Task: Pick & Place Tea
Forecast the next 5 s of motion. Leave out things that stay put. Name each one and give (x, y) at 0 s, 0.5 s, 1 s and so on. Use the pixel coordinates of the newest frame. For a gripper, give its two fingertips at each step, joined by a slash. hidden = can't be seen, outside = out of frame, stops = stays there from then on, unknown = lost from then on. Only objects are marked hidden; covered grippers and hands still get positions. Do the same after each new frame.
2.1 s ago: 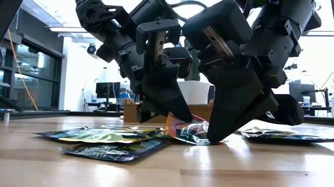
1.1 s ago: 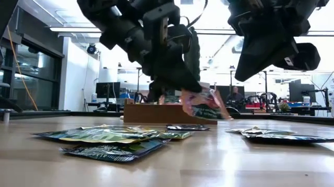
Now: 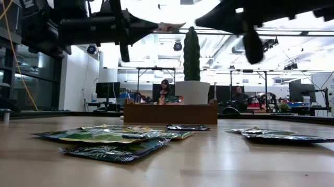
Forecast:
orange tea packet: (170, 27) (163, 9) (163, 7) (166, 10) (184, 28) (185, 44) (176, 70) (172, 87) (171, 92) (171, 103) (171, 103)
robot's left gripper: (158, 25)/(158, 25) (153, 8)/(153, 8) (152, 5)/(152, 5) (152, 5)/(152, 5) (150, 10)/(150, 3) outside outside outside stops
robot's right gripper: (195, 23)/(195, 23) (168, 1)/(170, 18) outside/(158, 14) (161, 8)/(161, 8) (189, 31)/(189, 31) (194, 41)/(194, 41) (182, 71)/(182, 71) (178, 85)/(178, 85) (177, 91)/(177, 91) (178, 91)/(177, 92) (179, 73)/(180, 76)

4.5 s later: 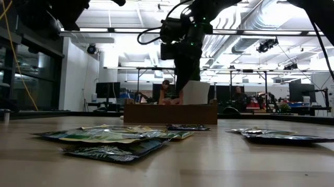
dark purple tea packet: (290, 138) (290, 138) (290, 138) (290, 138) (290, 138) (290, 138) (290, 138) (287, 139) (270, 140) (258, 138) (245, 137)
robot's left gripper: outside outside outside outside (138, 14)/(131, 3) (176, 27)/(172, 13) (203, 80)/(207, 62) (226, 95)/(235, 78) (217, 117)/(229, 101) (201, 134)/(213, 122) (197, 146)/(210, 135)
robot's right gripper: (178, 91)/(177, 92) (179, 73)/(180, 76) (204, 64)/(205, 66) (233, 59)/(233, 59) (278, 63)/(278, 63) (293, 94)/(293, 94) (307, 122)/(307, 122) (315, 142)/(315, 142) (291, 142)/(291, 142) (267, 140)/(267, 140) (241, 133)/(241, 133)

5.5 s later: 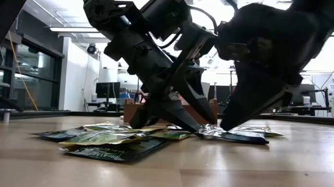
dark purple tea packet: (233, 135) (236, 134) (231, 134) (226, 122) (217, 105) (206, 87) (199, 76) (198, 75) (201, 76) (208, 73) (210, 71)
robot's left gripper: (201, 143)/(213, 133) (203, 141)/(203, 141) (202, 138)/(202, 138) (203, 111)/(203, 111) (193, 73)/(193, 73) (186, 61)/(186, 61) (183, 61)/(183, 61) (183, 61)/(183, 61) (186, 61)/(186, 61) (191, 57)/(191, 57) (196, 53)/(196, 53)
robot's right gripper: (221, 128)/(221, 128) (217, 111)/(217, 111) (257, 100)/(257, 100) (243, 70)/(243, 70) (231, 56)/(231, 59) (214, 47)/(217, 63) (201, 46)/(205, 62) (198, 40)/(199, 57) (210, 54)/(207, 64) (208, 47)/(205, 57) (212, 50)/(209, 55)

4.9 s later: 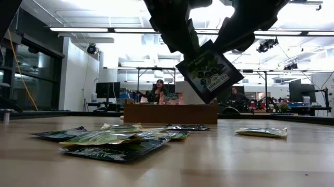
dark purple tea packet: (210, 72) (213, 68) (215, 67) (217, 76) (221, 81) (227, 76) (210, 75) (198, 86) (198, 101) (198, 111) (198, 111)
robot's left gripper: (193, 55)/(193, 55) (199, 48)/(199, 48) (199, 46)/(199, 46) (203, 43)/(203, 42) (174, 33)/(171, 30) (140, 37)/(137, 31) (138, 20)/(135, 13) (139, 23)/(136, 16) (139, 23)/(136, 17) (139, 24)/(136, 17) (141, 48)/(139, 42)
robot's right gripper: (212, 49)/(209, 56) (211, 49)/(209, 52) (210, 52)/(210, 52) (218, 64)/(218, 64) (225, 67)/(225, 67) (230, 65)/(230, 65) (215, 64)/(215, 64) (204, 81)/(204, 81) (203, 92)/(203, 92) (202, 89)/(205, 93) (202, 70)/(203, 72)

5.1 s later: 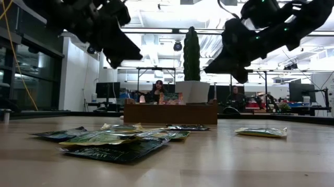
dark purple tea packet: (188, 127) (188, 127) (188, 127) (188, 127) (188, 127) (191, 125) (196, 123) (199, 123) (199, 126) (200, 128) (204, 106)
robot's left gripper: (142, 57)/(140, 51) (154, 78)/(154, 78) (171, 101)/(171, 101) (163, 119)/(163, 119) (170, 118)/(170, 118) (171, 124)/(171, 124) (169, 145)/(169, 145) (171, 145)/(171, 145) (170, 145)/(170, 145) (174, 132)/(172, 133) (160, 95)/(158, 95)
robot's right gripper: (204, 71)/(204, 72) (219, 73)/(219, 73) (226, 80)/(229, 85) (222, 85)/(226, 90) (217, 105)/(222, 109) (212, 116)/(221, 122) (206, 114)/(220, 123) (197, 119)/(211, 130) (212, 128)/(216, 131) (213, 129)/(213, 129) (207, 123)/(207, 123)

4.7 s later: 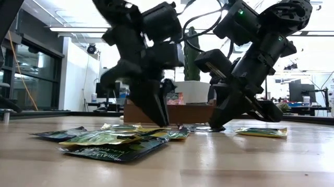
dark purple tea packet: (201, 128) (206, 91) (209, 60) (204, 62) (203, 89) (200, 93) (199, 103) (199, 109) stops
robot's left gripper: (166, 125)/(164, 125) (155, 77)/(153, 77) (147, 54)/(145, 52) (148, 35)/(146, 32) (147, 36)/(146, 34) (149, 38)/(147, 35) (150, 39)/(148, 36) (150, 41)/(149, 38) (177, 44)/(177, 44) (227, 68)/(227, 68) (252, 101)/(252, 101)
robot's right gripper: (212, 128)/(212, 128) (205, 109)/(205, 109) (212, 44)/(212, 44) (207, 56)/(207, 56) (206, 81)/(206, 81) (205, 84)/(205, 84) (204, 84)/(203, 85) (208, 74)/(208, 75) (229, 42)/(229, 43) (260, 69)/(260, 69) (280, 89)/(281, 89)

